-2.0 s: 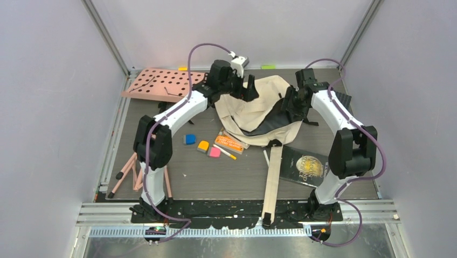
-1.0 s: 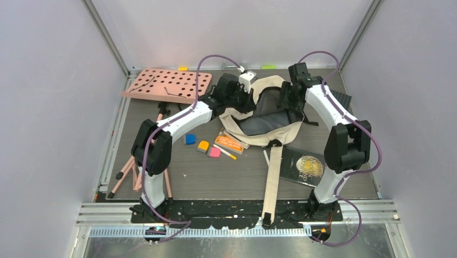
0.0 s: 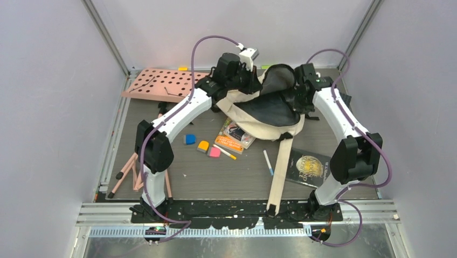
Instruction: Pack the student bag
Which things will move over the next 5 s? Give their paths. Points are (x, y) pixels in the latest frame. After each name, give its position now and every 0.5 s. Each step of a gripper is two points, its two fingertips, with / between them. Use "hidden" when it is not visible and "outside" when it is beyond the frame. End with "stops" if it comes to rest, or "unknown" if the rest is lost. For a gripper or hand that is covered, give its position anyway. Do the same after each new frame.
cream backpack: (264, 107) (267, 104) (263, 103) (260, 102) stops
robot's left gripper: (262, 87)/(263, 87) (257, 80)/(258, 80) (240, 98)/(241, 98) (236, 95)/(236, 95) (235, 96)/(244, 93) (227, 91)/(242, 89) (218, 122)/(232, 120) (220, 127)/(230, 126) (222, 132)/(230, 131) stops
robot's right gripper: (301, 113)/(301, 113) (314, 94)/(314, 94) (308, 97)/(308, 97) (304, 90)/(305, 90) (295, 87)/(306, 90) (289, 90)/(299, 97) (263, 122)/(273, 130) (252, 129)/(261, 137) (248, 135)/(257, 142) (246, 134)/(252, 139) (251, 131)/(254, 133)

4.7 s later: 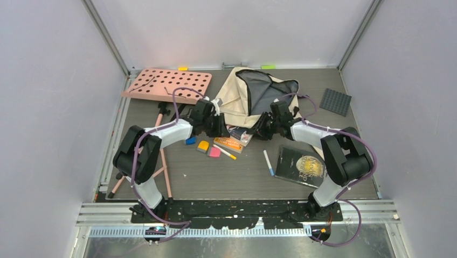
cream backpack: (257, 99) (257, 102) (251, 109) (251, 109) (245, 97) (246, 110) (249, 112) (250, 112) (249, 112) (245, 108) (242, 106)
dark floral paperback book: (243, 129) (250, 134) (260, 147) (266, 154) (258, 133) (262, 154) (269, 135) (278, 116) (279, 106) (271, 102) (263, 98)
robot's left gripper: (225, 136)/(229, 135) (218, 130)/(225, 129) (222, 117)/(229, 116) (228, 114)/(237, 111) (219, 104)/(229, 99) (219, 103)/(230, 97) (224, 100)/(236, 93) (229, 97)/(241, 89) (240, 95)/(243, 94) (242, 84)/(242, 84) (244, 75)/(245, 75)
robot's right gripper: (248, 133)/(251, 136) (257, 136)/(261, 137) (266, 143)/(270, 144) (271, 149)/(275, 149) (266, 125)/(271, 127) (269, 146)/(273, 147) (271, 131)/(275, 132) (285, 101)/(289, 102) (283, 108)/(287, 109) (279, 106)/(283, 107) (269, 99)/(271, 101)

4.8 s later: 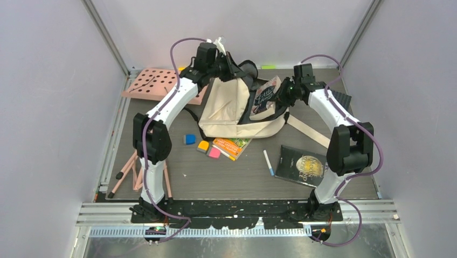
dark floral paperback book: (265, 99) (258, 95) (253, 93) hidden hidden hidden (248, 96) stops
robot's left gripper: (244, 74)/(245, 74) (245, 73)/(246, 73) (247, 74)/(247, 74) (248, 73)/(248, 73) (241, 77)/(242, 77) (227, 82)/(227, 81) (207, 93)/(220, 90) (194, 96)/(212, 91) (198, 109)/(216, 104) (205, 112)/(223, 108) (214, 118)/(232, 116)
robot's right gripper: (272, 100)/(275, 102) (263, 97)/(266, 99) (251, 96)/(254, 98) (243, 100)/(245, 102) (240, 102)/(243, 104) (248, 93)/(258, 96) (292, 107)/(308, 116) (322, 149)/(336, 165) (310, 156)/(323, 173) (294, 153)/(303, 162) (285, 132)/(299, 144)

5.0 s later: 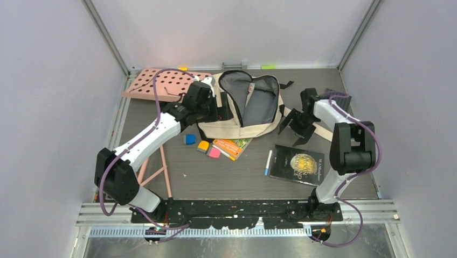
black book with gold emblem: (297, 165) (294, 165) (292, 165) (283, 163) (273, 160) (263, 157) (262, 157) (263, 157) (263, 157) stops
white marker with blue cap: (268, 162) (266, 162) (264, 162) (256, 162) (246, 161) (236, 161) stops
robot's left gripper: (214, 117)/(232, 115) (214, 118)/(232, 116) (214, 119)/(232, 117) (213, 124)/(232, 122) (226, 133)/(241, 133) (230, 147)/(242, 145) (232, 159)/(243, 156) (235, 157)/(243, 155) (237, 157)/(245, 155) (238, 157)/(246, 155) (241, 156)/(250, 155)
robot's right gripper: (281, 134)/(294, 145) (317, 144)/(331, 160) (310, 151)/(322, 167) (283, 143)/(294, 156) (275, 136)/(289, 147) (278, 145)/(293, 154) (274, 146)/(289, 155) (274, 146)/(287, 154) (274, 146)/(287, 154) (275, 147)/(287, 154) (277, 149)/(292, 157)

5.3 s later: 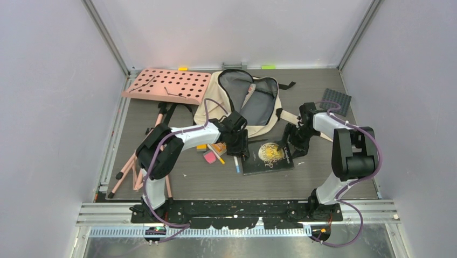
black book with gold emblem: (266, 156) (269, 150) (271, 144) (269, 136) (268, 129) (266, 121) (266, 115) (262, 121) (265, 123) (264, 123) (264, 119)
robot's left gripper: (241, 156)/(249, 155) (244, 149)/(250, 149) (245, 136)/(252, 136) (243, 128)/(250, 127) (240, 123)/(247, 121) (239, 119)/(245, 116) (238, 119)/(245, 118) (238, 125)/(244, 125) stops
robot's right gripper: (278, 150)/(290, 157) (282, 150)/(293, 155) (283, 145)/(294, 151) (280, 137)/(290, 145) (279, 129)/(289, 138) (282, 113)/(290, 123) (280, 100)/(288, 109) (272, 111)/(281, 118) (271, 113)/(281, 119) (276, 115)/(280, 119) (276, 106)/(279, 110)

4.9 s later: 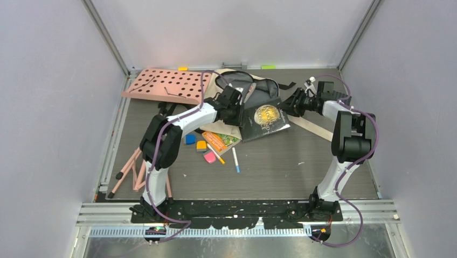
black book with gold emblem: (264, 119) (263, 119) (271, 110) (277, 100) (277, 94) (271, 91) (260, 89) (253, 89) (245, 90) (243, 96) (243, 97)
robot's left gripper: (238, 125)/(243, 126) (234, 122)/(246, 124) (216, 97)/(234, 96) (214, 91)/(230, 85) (226, 93)/(226, 93) (229, 81)/(229, 81) (230, 81)/(230, 81) (231, 82)/(231, 82) (235, 82)/(235, 82) (236, 85)/(236, 85) (229, 88)/(230, 88)
robot's right gripper: (277, 107)/(280, 111) (273, 109)/(276, 111) (283, 100)/(286, 102) (291, 90)/(294, 92) (293, 86)/(295, 89) (286, 83)/(288, 86) (274, 81)/(276, 84) (266, 88)/(268, 91) (250, 87)/(252, 90) (248, 92)/(254, 97) (252, 91)/(261, 95)

